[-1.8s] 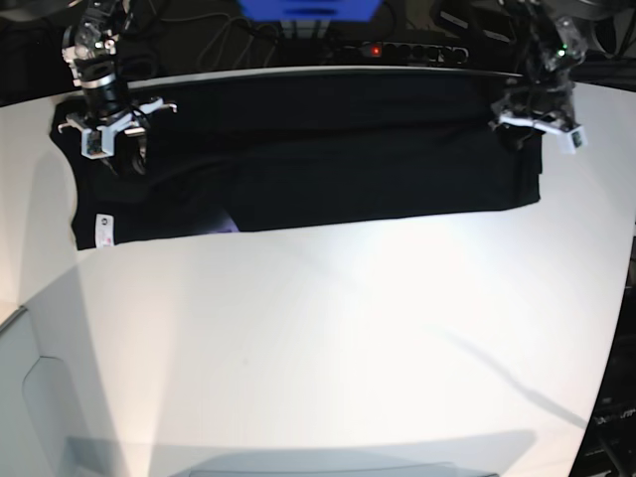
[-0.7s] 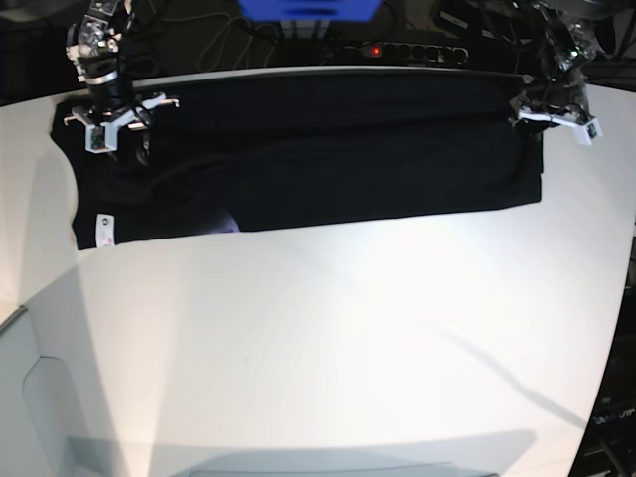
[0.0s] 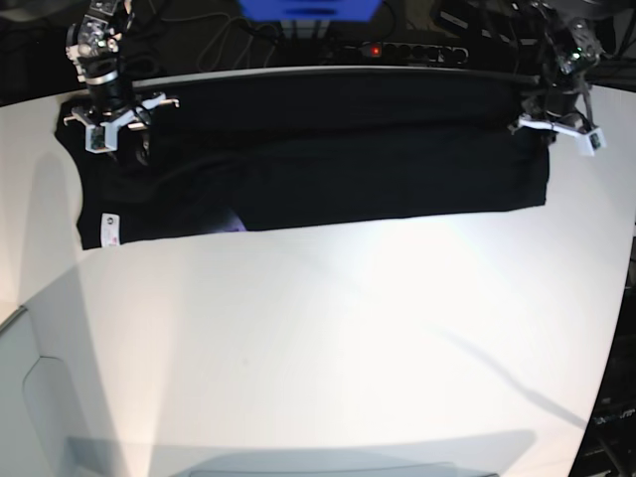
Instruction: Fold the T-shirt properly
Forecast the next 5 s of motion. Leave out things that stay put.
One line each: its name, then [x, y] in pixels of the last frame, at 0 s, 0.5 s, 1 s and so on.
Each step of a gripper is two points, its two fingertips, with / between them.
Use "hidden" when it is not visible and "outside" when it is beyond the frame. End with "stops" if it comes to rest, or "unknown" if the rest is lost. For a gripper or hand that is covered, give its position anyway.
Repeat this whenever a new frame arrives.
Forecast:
black T-shirt with sun print: [295, 154] [272, 155] [248, 155] [238, 156] stops
robot's left gripper: [542, 144]/[539, 145] [460, 161]/[457, 161] [318, 171]/[314, 170] [285, 171]/[281, 170] [256, 167]/[253, 165] [265, 195]/[231, 170] [338, 177]/[304, 157] [243, 169]/[217, 139] [366, 219]/[329, 202] [296, 211]/[265, 190] [248, 247]/[215, 223]
robot's right gripper: [149, 161]/[129, 163] [148, 166]/[128, 168] [148, 170]/[127, 173] [147, 175]/[127, 178] [147, 176]/[127, 178] [147, 176]/[127, 178] [146, 181]/[126, 184] [146, 181]/[126, 184] [145, 187]/[125, 189] [145, 193]/[125, 195] [123, 194]/[103, 196]

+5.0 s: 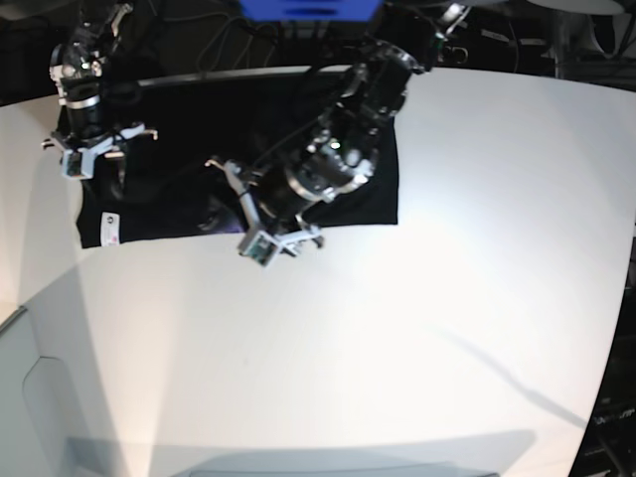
black T-shirt with sun print: [236, 156] [236, 156] [236, 156] [236, 156] [236, 156] [234, 157] [235, 160] [250, 161] [277, 162] [303, 162] [306, 160]
robot's left gripper: [248, 247]/[215, 223] [298, 178]/[269, 152] [219, 131]/[204, 97] [302, 212]/[272, 184] [500, 235]/[463, 232] [500, 202]/[466, 203] [456, 189]/[422, 187] [411, 195]/[377, 189] [408, 198]/[374, 193] [411, 197]/[377, 193] [465, 197]/[430, 197]
robot's right gripper: [123, 194]/[103, 196] [113, 202]/[88, 203] [103, 199]/[78, 199] [92, 202]/[64, 201] [107, 180]/[81, 178] [97, 181]/[93, 180] [100, 212]/[95, 213] [175, 209]/[169, 211] [301, 197]/[296, 201] [362, 174]/[358, 179] [384, 156]/[373, 171]

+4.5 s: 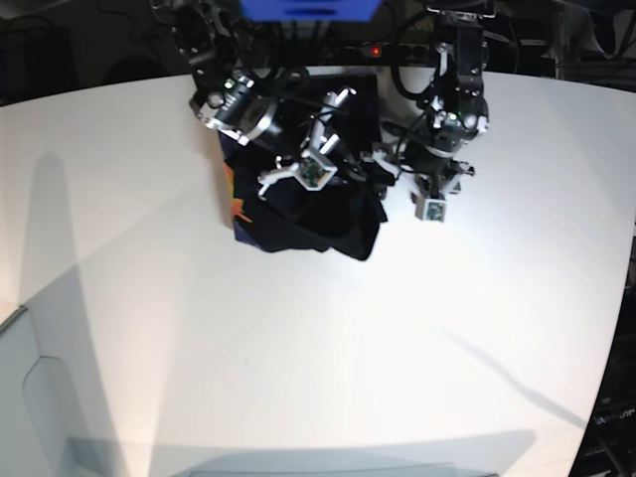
robot's left gripper: [411, 197]/[377, 193] [465, 197]/[430, 197] [523, 181]/[491, 188] [534, 178]/[502, 186] [558, 177]/[526, 187] [570, 172]/[539, 184] [571, 170]/[540, 181] [512, 173]/[481, 184] [380, 154]/[350, 153] [455, 135]/[423, 138] [470, 148]/[443, 155]
robot's right gripper: [362, 174]/[358, 179] [384, 156]/[373, 171] [343, 206]/[317, 232] [350, 126]/[334, 154] [368, 109]/[355, 142] [359, 95]/[347, 125] [371, 97]/[361, 129] [320, 223]/[297, 250] [269, 222]/[245, 241] stops

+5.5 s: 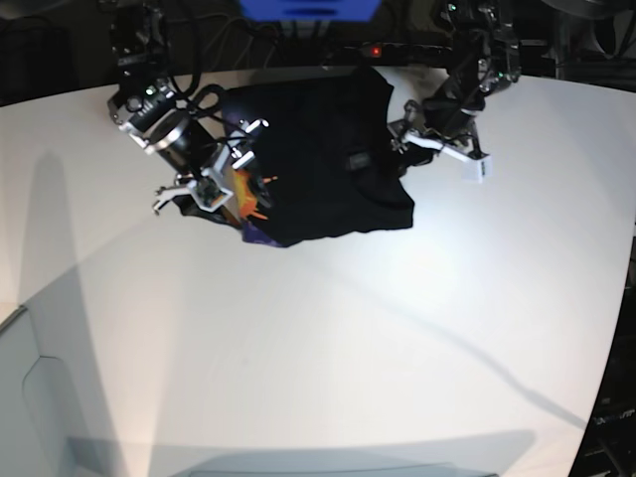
black T-shirt with sun print: [312, 158] [310, 159] [306, 158] [306, 158] [306, 159] [305, 159] [291, 164] [269, 173] [246, 182] [237, 188] [238, 192]
robot's left gripper: [411, 166]/[386, 175] [367, 170]/[359, 173] [362, 172]/[357, 174] [362, 174]/[357, 175] [362, 174]/[357, 175] [361, 172]/[356, 173] [358, 170]/[352, 171] [347, 211]/[341, 209] [262, 238]/[260, 231] [228, 237]/[229, 230] [226, 277]/[233, 238]
robot's right gripper: [269, 203]/[243, 224] [276, 181]/[249, 203] [239, 173]/[237, 174] [236, 177]/[234, 178] [252, 137]/[250, 138] [262, 222]/[260, 223] [255, 221]/[254, 222] [137, 256]/[135, 257] [53, 233]/[51, 233] [53, 206]/[51, 205] [57, 205]/[55, 204]

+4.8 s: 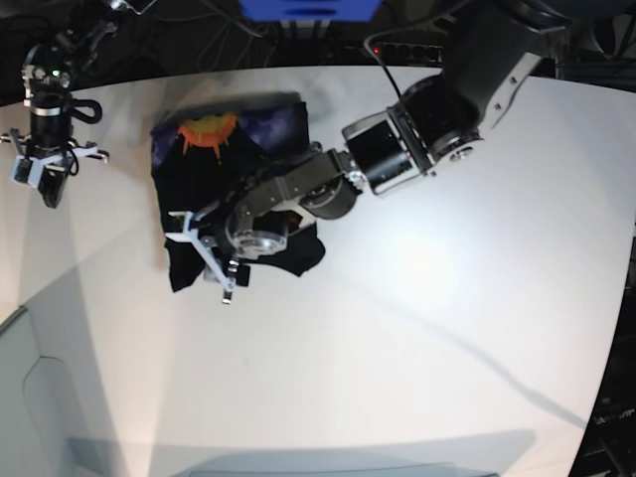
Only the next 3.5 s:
black T-shirt with sun print: [237, 191] [240, 193] [240, 193] [256, 195] stops
robot's left gripper: [225, 258]/[231, 228] [217, 343]/[213, 299] [442, 299]/[413, 268] [547, 220]/[511, 206] [529, 152]/[496, 139] [511, 36]/[511, 36] outside outside
robot's right gripper: [55, 205]/[54, 205] [71, 199]/[70, 198] [134, 202]/[133, 202] [174, 176]/[172, 176] [169, 178]/[168, 178] [151, 68]/[149, 69] outside outside

